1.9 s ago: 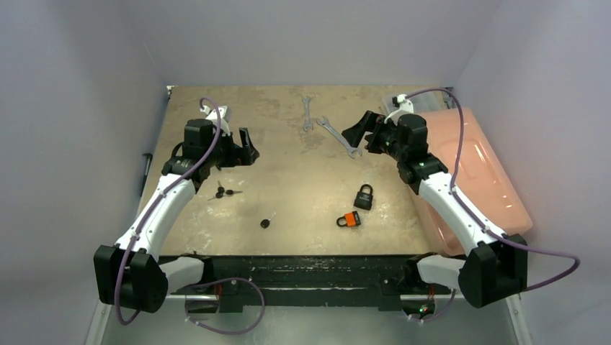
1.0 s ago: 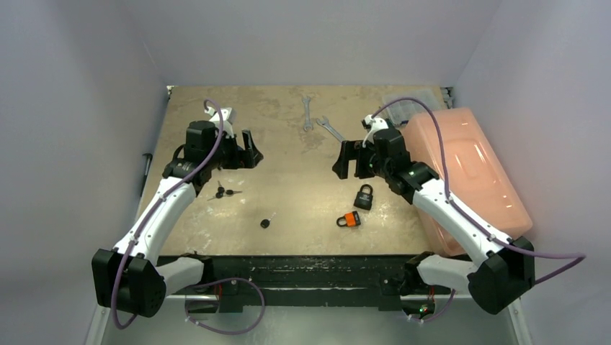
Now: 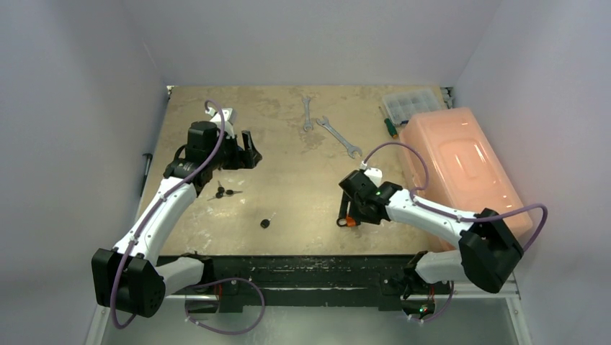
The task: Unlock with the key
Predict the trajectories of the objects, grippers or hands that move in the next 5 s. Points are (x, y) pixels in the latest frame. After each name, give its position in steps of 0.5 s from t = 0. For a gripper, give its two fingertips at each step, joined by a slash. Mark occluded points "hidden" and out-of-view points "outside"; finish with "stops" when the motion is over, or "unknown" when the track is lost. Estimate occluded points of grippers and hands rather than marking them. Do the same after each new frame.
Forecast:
orange padlock: (348, 220) (337, 212) (326, 204) (314, 197) (304, 199) (302, 200) (302, 200) (302, 200) hidden hidden hidden
robot's right gripper: (344, 215)/(365, 219) (348, 218)/(361, 220) (336, 205)/(347, 212) (314, 190)/(325, 205) (302, 173)/(319, 191) (294, 178)/(316, 165) (303, 206)/(313, 183) (303, 212)/(307, 188) (302, 211)/(305, 191) (298, 203)/(304, 192) (297, 192)/(310, 189)

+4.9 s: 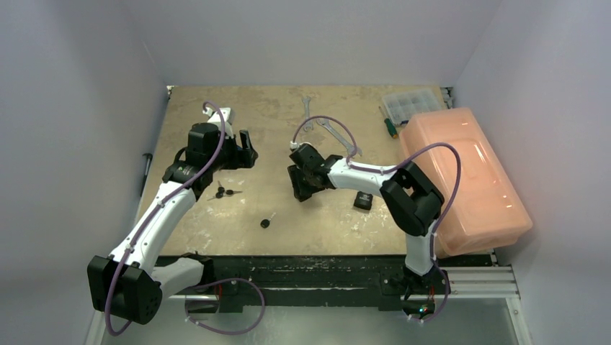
bunch of black-headed keys: (224, 193) (224, 193) (224, 193) (224, 193) (224, 193) (224, 193) (224, 193) (224, 193) (228, 190) (249, 191) (266, 190)
robot's left gripper: (235, 154)/(256, 154) (234, 154)/(256, 154) (233, 154)/(255, 154) (220, 153)/(245, 152) (179, 160)/(210, 147) (171, 161)/(202, 147) (172, 161)/(204, 147) (173, 160)/(205, 147) (180, 157)/(210, 146) (201, 144)/(230, 139) (217, 144)/(246, 143)
robot's right gripper: (297, 194)/(310, 190) (306, 189)/(319, 193) (303, 188)/(326, 196) (302, 172)/(327, 174) (266, 188)/(287, 175) (238, 195)/(252, 177) (231, 199)/(240, 184) (228, 198)/(233, 189) (237, 191)/(237, 191) (258, 193)/(258, 193) (272, 192)/(272, 192)

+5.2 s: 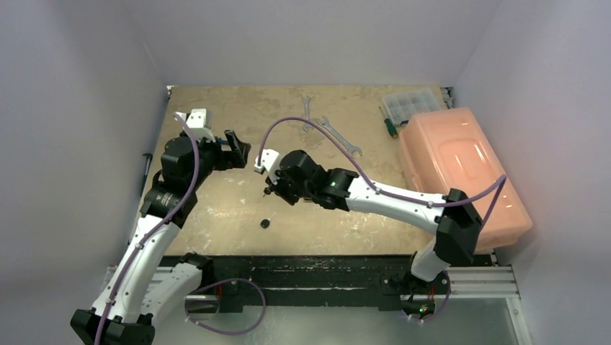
bunch of black-headed keys: (270, 190) (289, 190) (286, 195) (297, 200) (296, 205) (293, 210) (292, 209) (291, 208) (292, 207) stops
robot's left gripper: (220, 144)/(249, 145) (230, 147)/(255, 149) (251, 166)/(269, 166) (269, 178)/(279, 191) (284, 187)/(288, 200) (296, 198)/(297, 205) (297, 199)/(298, 204) (297, 200)/(298, 201) (297, 199)/(297, 200) (297, 195)/(298, 196) (297, 193)/(298, 193)
robot's right gripper: (277, 191)/(277, 190) (294, 191)/(295, 190) (294, 194)/(294, 193) (302, 202)/(302, 202) (304, 207)/(304, 206) (300, 209)/(300, 208) (299, 209)/(299, 208) (299, 205)/(299, 204) (299, 202)/(299, 202) (301, 207)/(303, 191) (306, 201)/(306, 196)

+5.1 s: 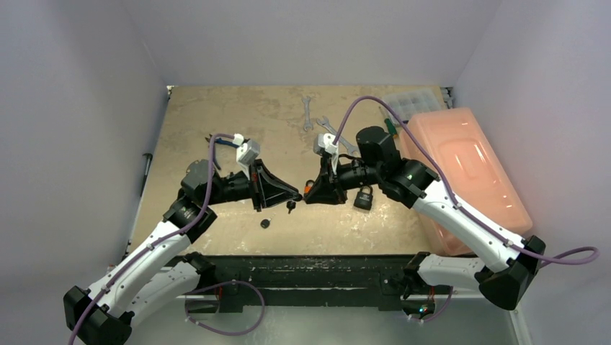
bunch of black-headed keys: (294, 202) (294, 202) (294, 202) (293, 202) (288, 202) (281, 201) (271, 197) (264, 194) stops
robot's left gripper: (298, 192)/(298, 193) (295, 188)/(298, 199) (294, 191)/(297, 201) (295, 193)/(297, 201) (296, 196)/(297, 197) (283, 195)/(283, 197) (272, 191)/(273, 192) (266, 188)/(267, 189) stops
robot's right gripper: (306, 200)/(306, 197) (305, 200)/(305, 200) (305, 202)/(305, 201) (304, 201)/(304, 200) (303, 200)/(303, 197) (303, 169)/(328, 159) (312, 173)/(339, 177) (303, 183)/(330, 185) (304, 188)/(328, 189) (304, 188)/(323, 189) (304, 190)/(318, 191)

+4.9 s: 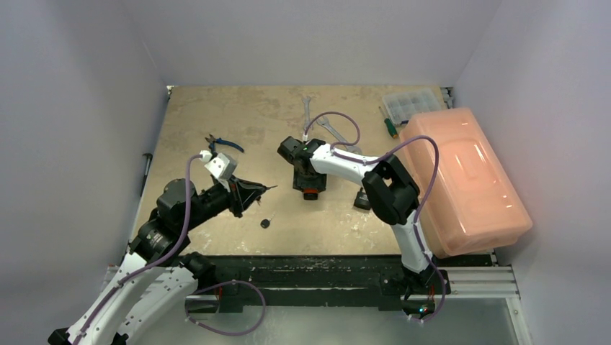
orange padlock: (310, 191) (312, 194) (319, 185) (329, 167) stops
bunch of black-headed keys: (262, 192) (260, 189) (260, 185) (263, 181) (274, 171) (280, 170) (289, 173) (300, 175) stops
robot's left gripper: (263, 187)/(264, 188) (260, 184)/(261, 185) (259, 180)/(260, 181) (265, 177)/(266, 177) (276, 165)/(277, 165) (280, 161)/(281, 161) (291, 166)/(292, 166) (302, 169)/(303, 169) stops
robot's right gripper: (304, 189)/(320, 191) (305, 191)/(318, 192) (308, 182)/(322, 185) (325, 159)/(334, 168) (323, 156)/(328, 168) (317, 157)/(320, 169) (324, 155)/(325, 168) stops

